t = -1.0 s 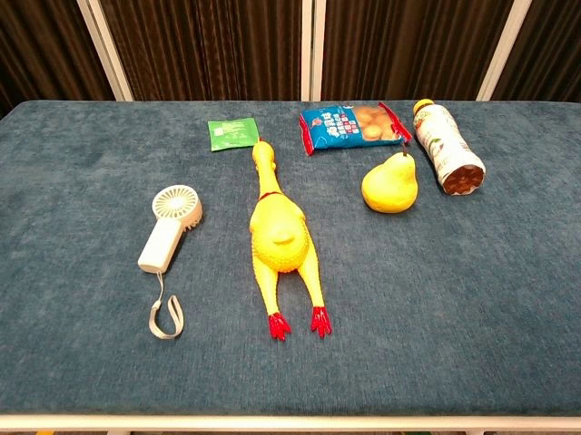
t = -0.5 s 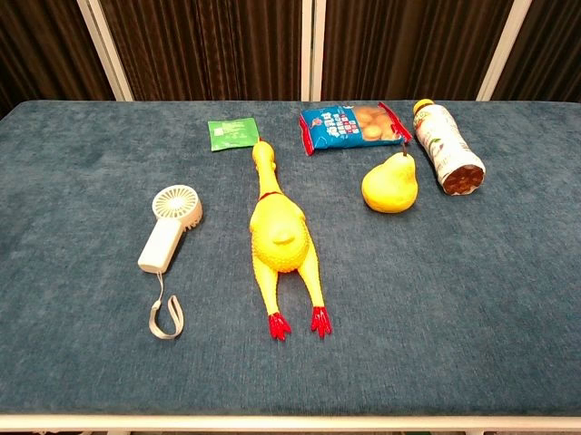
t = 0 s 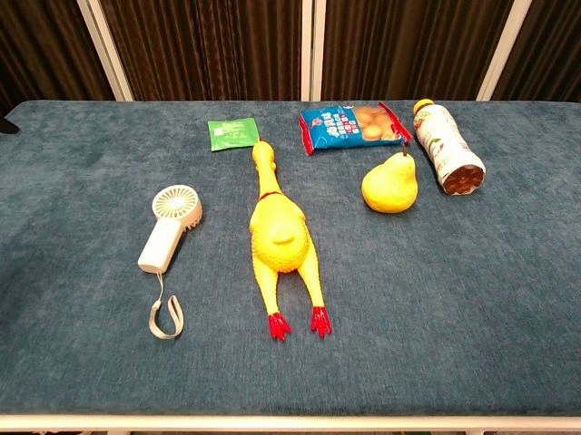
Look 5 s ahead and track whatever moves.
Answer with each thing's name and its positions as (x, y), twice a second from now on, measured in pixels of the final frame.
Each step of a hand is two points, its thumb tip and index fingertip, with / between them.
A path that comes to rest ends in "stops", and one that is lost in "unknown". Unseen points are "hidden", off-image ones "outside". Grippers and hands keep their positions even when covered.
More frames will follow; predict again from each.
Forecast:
left robot hand: (0, 207)/(18, 130) (71, 265)/(118, 198) (102, 274)/(147, 216) (115, 272)/(160, 216) (113, 274)/(157, 220) (119, 274)/(162, 221) (124, 272)/(167, 218) (125, 273)/(168, 219) (128, 276)/(170, 222) (128, 280)/(170, 224) (80, 185)/(116, 121)

